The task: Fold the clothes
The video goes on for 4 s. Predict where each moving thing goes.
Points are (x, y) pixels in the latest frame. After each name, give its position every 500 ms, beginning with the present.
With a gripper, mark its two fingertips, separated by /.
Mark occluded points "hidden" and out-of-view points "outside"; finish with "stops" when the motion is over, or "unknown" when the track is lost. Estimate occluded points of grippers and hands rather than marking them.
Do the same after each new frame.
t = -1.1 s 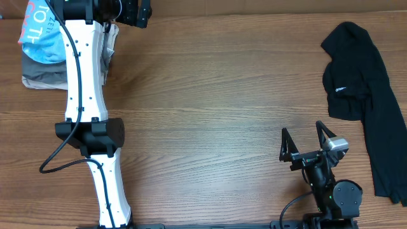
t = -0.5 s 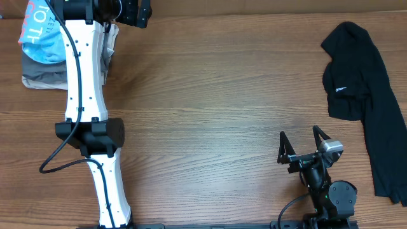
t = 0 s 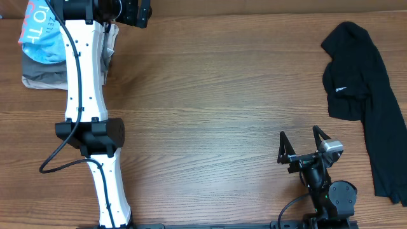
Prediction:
robot's left gripper: (119, 5)/(150, 13) (119, 5)/(150, 13) (115, 23)/(152, 36) (113, 65)/(152, 81) (118, 121)/(154, 132) (121, 131)/(155, 140) stops

